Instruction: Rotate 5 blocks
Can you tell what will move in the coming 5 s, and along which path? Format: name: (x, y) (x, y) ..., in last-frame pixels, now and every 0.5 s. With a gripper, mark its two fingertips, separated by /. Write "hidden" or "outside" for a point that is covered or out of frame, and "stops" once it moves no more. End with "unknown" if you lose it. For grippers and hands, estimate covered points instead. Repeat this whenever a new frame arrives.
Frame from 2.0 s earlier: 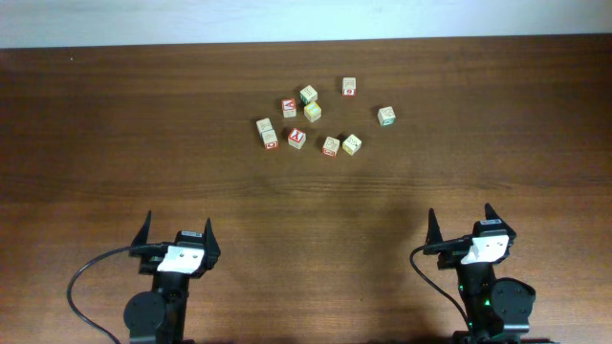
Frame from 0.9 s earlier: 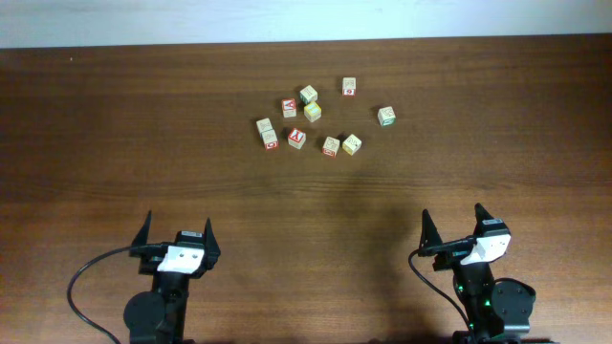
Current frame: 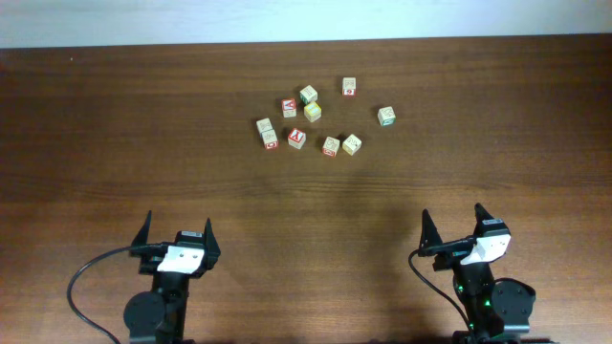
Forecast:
robot's left gripper: (153, 212)/(206, 220) (151, 213)/(204, 219) (162, 208)/(214, 219) (166, 205)/(219, 218) (163, 191)/(219, 208) (172, 164)/(223, 183) (188, 146)/(232, 162) (195, 138)/(237, 151) (170, 134)/(216, 127) (172, 147)/(215, 137) (168, 149)/(214, 137)
robot's right gripper: (426, 211)/(474, 205) (426, 211)/(474, 204) (421, 213)/(468, 204) (413, 216)/(460, 200) (407, 199)/(450, 183) (405, 182)/(446, 168) (399, 171)/(437, 160) (398, 162)/(434, 158) (364, 123)/(403, 122) (355, 120)/(384, 127) (347, 125)/(371, 134)

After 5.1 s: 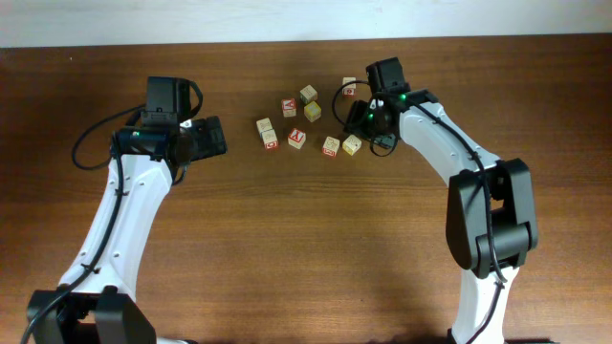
yellow-sided wooden block: (352, 144) (351, 145) hidden hidden hidden (359, 153) (362, 159) (363, 178) hidden hidden (358, 180)
robot's right gripper: (347, 126)/(370, 135) (341, 137)/(360, 143) (344, 141)/(361, 147) (348, 145)/(361, 150) (346, 172)/(364, 174) (349, 151)/(370, 150) (355, 162)/(368, 162) (355, 186)/(368, 186) (347, 191)/(361, 191) (352, 154)/(372, 158) (351, 172)/(370, 179)

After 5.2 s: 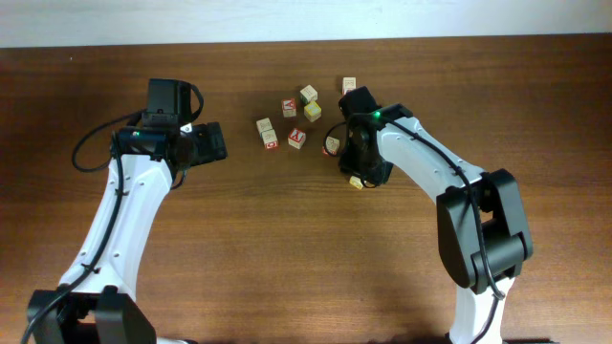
yellow-sided wooden block: (358, 180) (358, 180) (356, 179) (357, 186) (365, 200) (372, 199) stops
red-sided wooden block: (331, 146) (331, 146) (331, 146) (331, 146) (331, 146) (331, 146) (331, 146) (331, 146) (331, 146) (332, 153) (338, 169)
robot's right gripper: (352, 172)/(368, 178) (350, 172)/(369, 178) (349, 174)/(365, 179) (349, 183)/(361, 184) (359, 200)/(372, 200) (366, 198)/(379, 198) (362, 194)/(380, 194) (332, 121)/(352, 126) (322, 134)/(341, 140) (328, 143)/(338, 146) (332, 173)/(343, 175)

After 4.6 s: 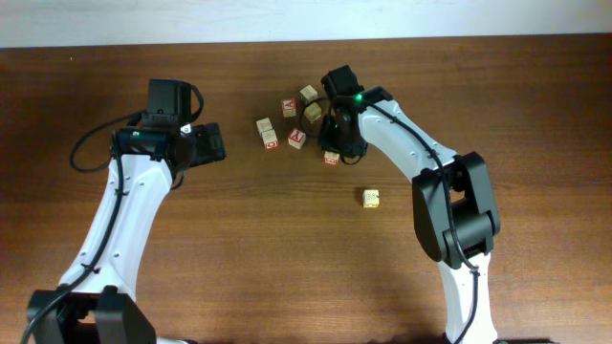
red-sided wooden block: (332, 156) (340, 174) (348, 192) (352, 197) stops
robot's left gripper: (165, 157)/(213, 145) (158, 159)/(206, 147) (158, 158)/(206, 147) (158, 158)/(206, 147) (158, 158)/(206, 147) (157, 155)/(206, 143) (140, 136)/(194, 123) (122, 134)/(181, 118) (132, 109)/(189, 91) (136, 108)/(192, 91) (137, 111)/(194, 94)
robot's right gripper: (328, 149)/(338, 151) (335, 181)/(346, 182) (344, 190)/(355, 190) (346, 192)/(358, 191) (344, 190)/(362, 190) (319, 135)/(338, 134) (288, 120)/(309, 122) (288, 128)/(310, 131) (298, 139)/(321, 144) (308, 115)/(333, 120) (307, 114)/(332, 119)

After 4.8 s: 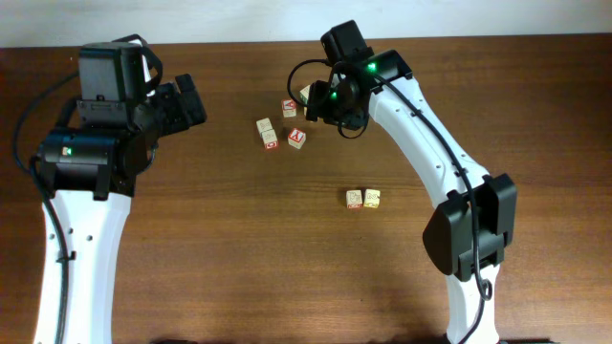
green-sided wooden block: hidden hidden hidden (386, 116) (386, 116) (386, 116) (386, 116) (385, 121) (375, 136) (334, 169) (333, 183)
robot's right gripper: (308, 115)/(333, 120) (306, 110)/(331, 115) (321, 104)/(347, 108) (361, 89)/(390, 86) (376, 94)/(404, 90) (377, 109)/(396, 106) (379, 107)/(393, 105) (380, 111)/(392, 110) (370, 130)/(380, 131) (321, 165)/(332, 164) (326, 180)/(338, 178)

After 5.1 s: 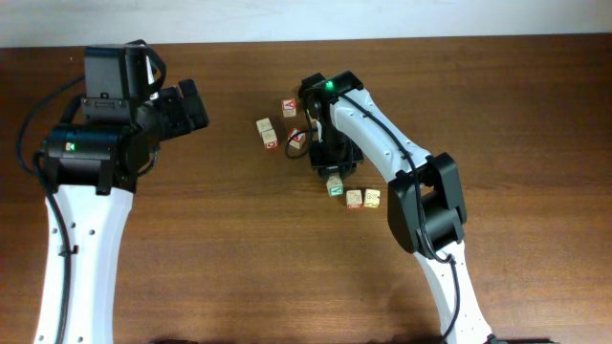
green-sided wooden block: (335, 185) (333, 191) (332, 197) stops
red letter A block: (296, 139) (296, 139) (296, 139) (296, 139) (296, 139) (296, 139) (300, 158) (304, 178) (308, 195) (310, 197) (313, 200)
robot's right gripper: (327, 181)/(339, 179) (327, 184)/(339, 182) (322, 187)/(337, 184) (300, 130)/(318, 128) (285, 128)/(304, 131) (287, 130)/(305, 134) (290, 134)/(302, 136) (296, 162)/(309, 163) (298, 197)/(311, 195) (304, 200)/(319, 197) (303, 199)/(323, 195)

